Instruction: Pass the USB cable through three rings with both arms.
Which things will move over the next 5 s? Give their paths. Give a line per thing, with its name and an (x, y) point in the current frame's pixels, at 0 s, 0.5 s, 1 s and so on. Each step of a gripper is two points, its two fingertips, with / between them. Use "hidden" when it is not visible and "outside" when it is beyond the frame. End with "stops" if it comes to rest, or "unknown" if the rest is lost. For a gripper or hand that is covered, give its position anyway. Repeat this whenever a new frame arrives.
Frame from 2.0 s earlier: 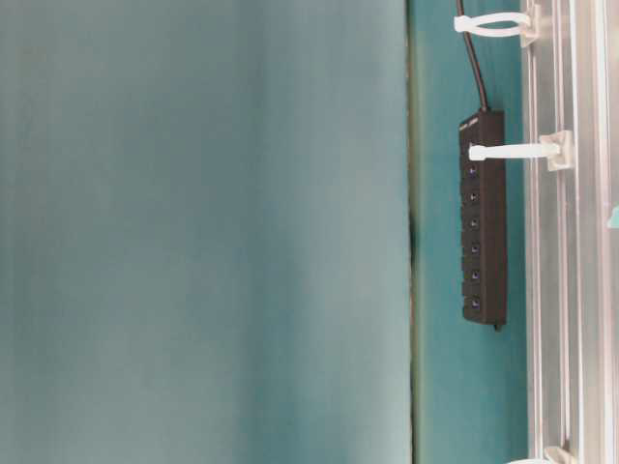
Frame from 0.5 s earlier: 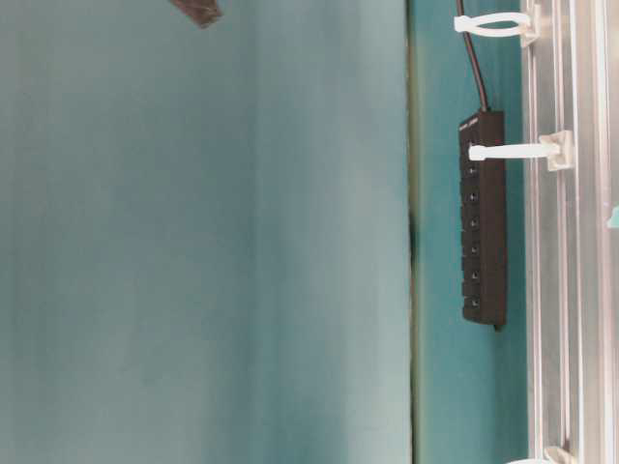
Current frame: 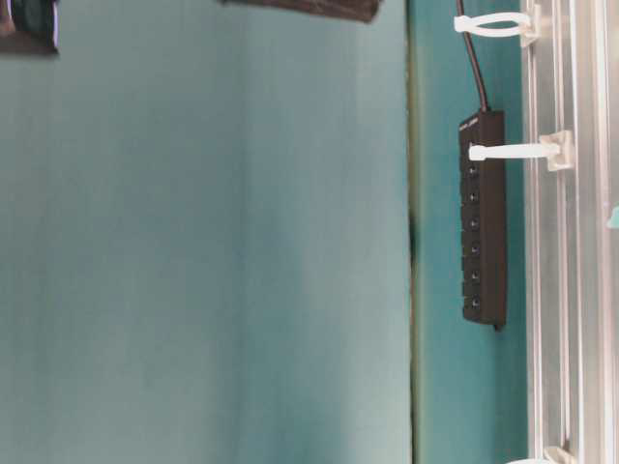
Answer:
right gripper: (375, 10)/(370, 17) (389, 29)/(382, 45) (464, 46)/(458, 62) (569, 24)/(520, 64) (612, 27)/(564, 70) (616, 45)/(595, 78) (617, 61)/(617, 85) (617, 67)/(617, 84) (617, 72)/(617, 84) (617, 75)/(617, 83) outside

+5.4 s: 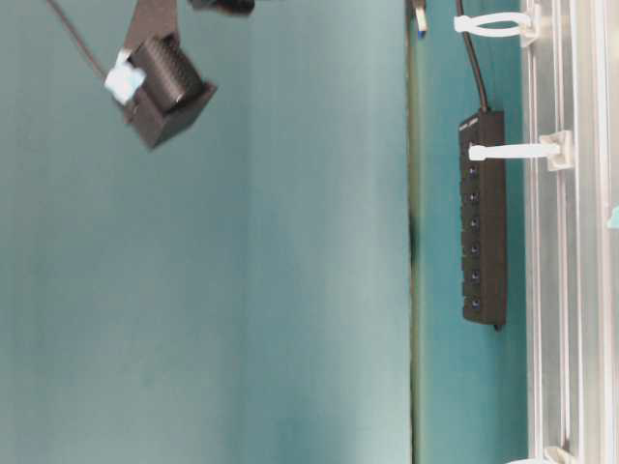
black USB cable: (420, 14) (452, 6) (478, 5) (489, 15) (494, 26) (499, 36) (497, 43) (491, 46) (485, 49) stops
left gripper: outside outside outside outside outside (187, 402)/(174, 397) (238, 335)/(225, 331) (324, 222)/(312, 218) (411, 108)/(399, 105) (473, 69)/(459, 67) (510, 50)/(494, 52)

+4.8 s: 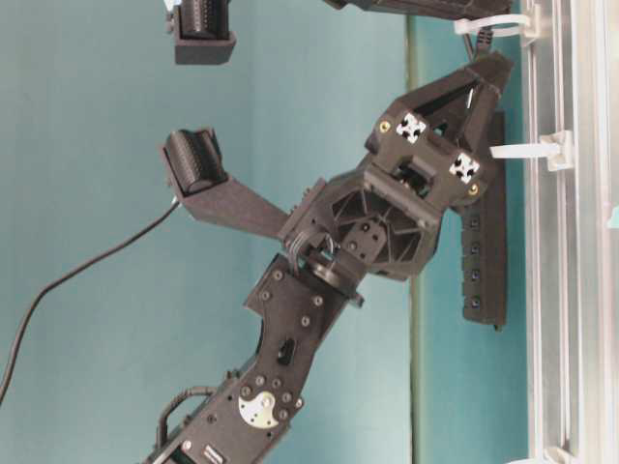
black USB cable: (484, 48) (484, 48) (485, 46) (479, 51) (459, 62) (432, 73) (425, 73) (425, 72) (425, 73) (434, 67) (451, 54)
right gripper: (512, 3)/(507, 10) (512, 3)/(507, 9) (513, 1)/(508, 8) (506, 1)/(494, 5) (486, 1)/(455, 9) (453, 26)/(407, 42) (435, 76)/(394, 86) (423, 101)/(400, 104) (414, 111)/(406, 112) (435, 93)/(427, 95) (467, 60)/(459, 64)
left gripper: (507, 57)/(491, 56) (512, 44)/(497, 47) (507, 50)/(497, 50) (500, 66)/(491, 65) (466, 100)/(457, 97) (413, 127)/(403, 123) (399, 125)/(388, 120) (398, 124)/(388, 120) (401, 128)/(390, 124) (398, 174)/(380, 169) (388, 248)/(359, 244)

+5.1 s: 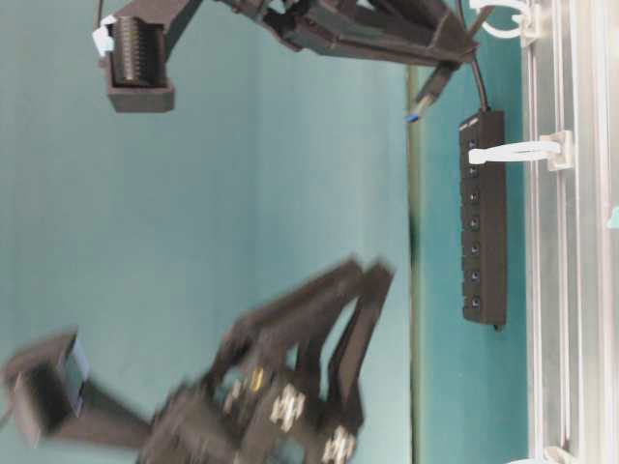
black USB cable: (456, 51) (496, 73) (521, 92) (521, 103) (519, 110) (517, 116) (518, 116) (519, 116) (519, 116) (516, 122) (505, 155)
right gripper: (475, 52)/(467, 56) (518, 73)/(510, 78) (544, 96)/(536, 102) (543, 119)/(536, 124) (541, 133)/(534, 138) (540, 146)/(532, 151) (540, 146)/(532, 151) (540, 146)/(532, 151) (540, 146)/(532, 151) (538, 148)/(526, 150) (520, 114)/(493, 132)
left gripper: (385, 267)/(354, 262) (369, 309)/(341, 301) (361, 336)/(335, 326) (385, 320)/(358, 311) (442, 275)/(412, 268) (500, 230)/(466, 226) (527, 206)/(490, 202) (547, 185)/(511, 181) (535, 177)/(523, 174) (533, 181)/(522, 176) (520, 267)/(510, 262)

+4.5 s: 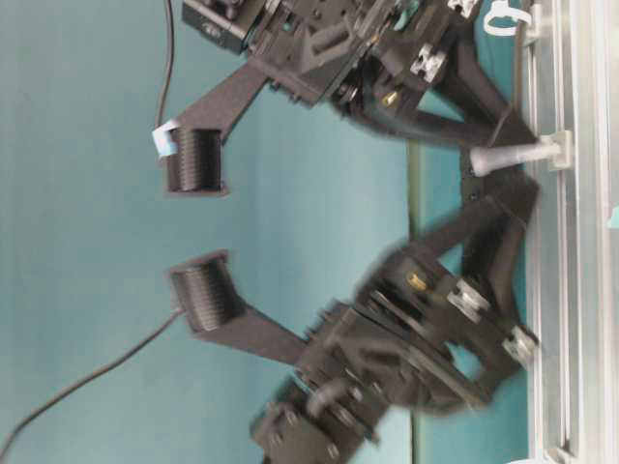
black USB cable: (516, 122) (505, 155) (481, 174) (480, 170) (479, 172) (478, 174) (477, 180) (484, 192) (507, 201) (527, 212) (533, 219)
right gripper: (538, 148)/(526, 150) (520, 115)/(493, 132) (466, 194)/(455, 194) (453, 266)/(439, 259) (444, 282)/(432, 278) (440, 293)/(430, 291) (444, 296)/(434, 295) (462, 303)/(453, 301) (502, 314)/(493, 311) (537, 330)/(530, 325) (549, 347)/(540, 342)
left gripper: (533, 181)/(522, 176) (520, 267)/(509, 262) (453, 313)/(441, 308) (418, 320)/(406, 314) (420, 321)/(407, 315) (423, 324)/(407, 317) (418, 336)/(396, 326) (406, 350)/(379, 337) outside outside outside

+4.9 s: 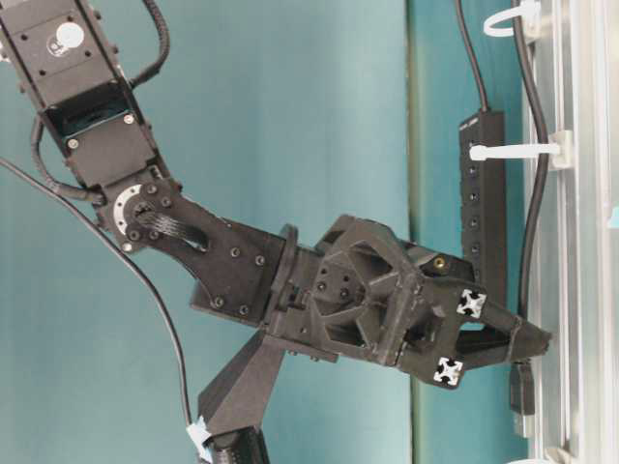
black USB cable: (532, 218) (536, 228) (545, 229) (554, 230) stops
right gripper: (548, 343)/(540, 338) (551, 366)/(543, 361) (556, 392)/(548, 387) (560, 419)/(552, 414) (555, 440)/(547, 434) (556, 446)/(549, 440) (557, 450)/(549, 444) (557, 450)/(549, 444) (558, 451)/(550, 445) (560, 455)/(557, 446) (551, 457)/(558, 443)

